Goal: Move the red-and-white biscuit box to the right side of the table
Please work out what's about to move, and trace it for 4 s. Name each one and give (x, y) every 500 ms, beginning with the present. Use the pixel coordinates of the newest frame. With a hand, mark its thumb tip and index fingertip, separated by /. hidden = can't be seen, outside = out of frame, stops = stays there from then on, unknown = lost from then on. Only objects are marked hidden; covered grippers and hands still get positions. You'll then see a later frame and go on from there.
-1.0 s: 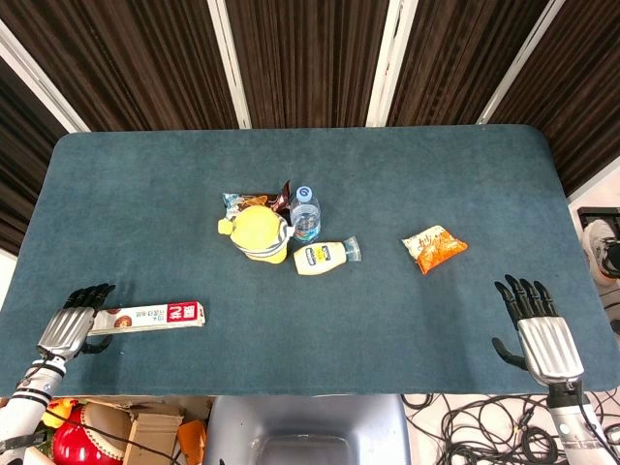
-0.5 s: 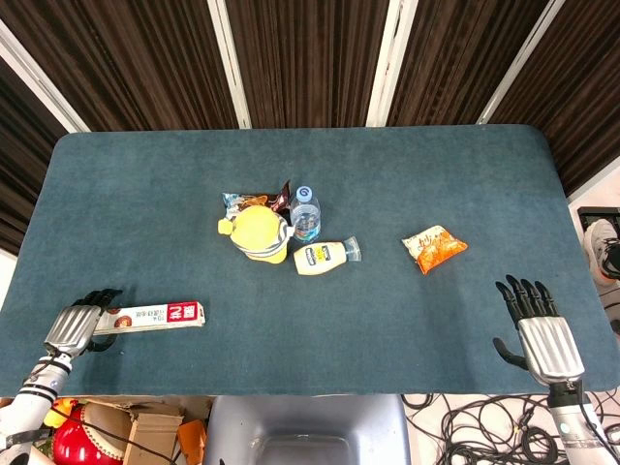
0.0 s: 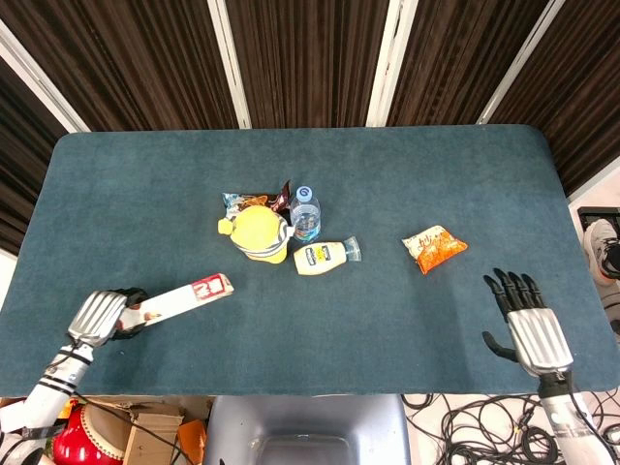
red-and-white biscuit box: (161, 307) (227, 309) (246, 304) (246, 307) (250, 307) (321, 299) (413, 294) (413, 300) (413, 300)
left robot hand: (142, 325)/(146, 295) (208, 322)/(217, 293) (226, 318)/(235, 289) (225, 320)/(234, 292) (224, 320)/(243, 269) (158, 311)/(168, 253) (113, 322)/(115, 264) (113, 332)/(113, 275) (92, 348)/(86, 293)
right robot hand: (483, 332)/(484, 276) (390, 295)/(375, 240) (311, 320)/(285, 267) (295, 317)/(285, 283) (306, 316)/(294, 283) (377, 316)/(366, 282) (460, 320)/(454, 288) (463, 332)/(454, 273) (529, 346)/(543, 282)

